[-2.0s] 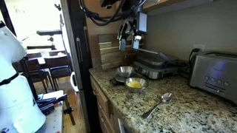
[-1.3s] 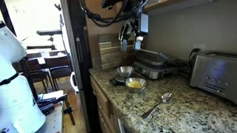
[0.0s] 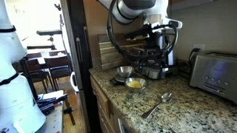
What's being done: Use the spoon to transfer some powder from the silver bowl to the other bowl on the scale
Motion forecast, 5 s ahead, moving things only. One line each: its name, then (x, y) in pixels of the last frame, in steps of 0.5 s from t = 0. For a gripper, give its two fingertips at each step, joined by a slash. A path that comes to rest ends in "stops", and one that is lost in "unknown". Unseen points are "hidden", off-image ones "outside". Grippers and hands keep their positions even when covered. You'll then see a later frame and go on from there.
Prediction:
black robot gripper: (143, 74)/(162, 78) (147, 89)/(165, 97) (150, 93)/(170, 102) (146, 95)/(164, 104) (146, 96)/(164, 104) (150, 98)/(169, 106) (154, 99)/(171, 107) (157, 101)/(172, 108) (160, 103)/(174, 110) (160, 102)/(168, 106) (161, 101)/(163, 103)

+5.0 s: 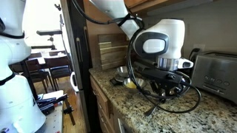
metal spoon: (161, 102) (158, 102) (158, 100) (156, 94) (151, 86) (146, 80) (141, 77) (135, 74) (132, 73) (132, 73) (130, 71)
black robot gripper: (161, 101)/(163, 103) (158, 101)/(161, 102) (158, 100)/(160, 101) (156, 95)/(158, 96) (150, 87)/(153, 88) (145, 81)/(147, 81) (139, 77)/(142, 77) (134, 73)/(136, 74) (131, 72)/(133, 73) (130, 73)/(133, 73) (129, 71)/(131, 71)

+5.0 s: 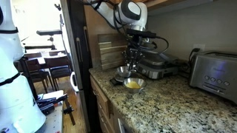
metal spoon: (130, 71) (130, 70) (132, 71) (134, 74) (136, 77) (137, 79) (138, 79) (141, 80) stops
black robot gripper: (129, 71)/(131, 71) (129, 70)/(131, 71) (131, 71)/(133, 72) (133, 75)/(135, 75) (134, 79)/(137, 79) (135, 82)/(137, 82) (136, 83)/(138, 83) (138, 85)/(140, 85) stops

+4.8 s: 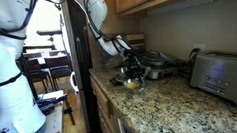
metal spoon: (143, 78) (139, 81) (136, 83) (136, 83) (136, 84) (137, 85) (137, 81) (134, 72) (127, 62) (126, 62) (130, 67)
black robot gripper: (140, 83)/(142, 84) (136, 85)/(138, 86) (133, 86)/(136, 86) (134, 85)/(136, 86) (135, 85)/(137, 86) (136, 86)/(138, 86) (136, 82)/(138, 82) (132, 73)/(135, 73) (126, 62)/(128, 63) (125, 62)/(128, 62) (129, 67)/(132, 67)

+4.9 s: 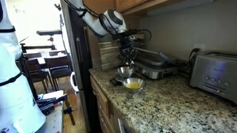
metal spoon: (130, 66) (132, 67) (132, 66) (132, 65) (132, 62) (133, 61) (134, 60) (134, 58) (134, 59) (133, 63) (134, 65)
black robot gripper: (129, 67)/(131, 67) (132, 68)/(134, 68) (132, 67)/(134, 66) (132, 66)/(133, 65) (132, 63)/(134, 62) (133, 61)/(135, 60) (134, 59)/(136, 59) (135, 58)/(136, 58) (134, 59)/(136, 59) (133, 63)/(134, 62) (134, 65)/(136, 64)

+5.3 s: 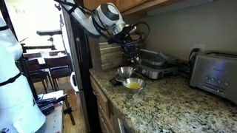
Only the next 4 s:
metal spoon: (136, 67) (141, 71) (147, 79) (156, 88) (163, 100) (164, 104) (164, 106) stops
black robot gripper: (136, 66)/(138, 66) (141, 71)/(143, 72) (147, 78)/(149, 78) (156, 87)/(159, 88) (163, 99)/(165, 100) (164, 102)/(167, 104) (164, 102)/(170, 105) (158, 93)/(171, 99) (147, 76)/(166, 82)

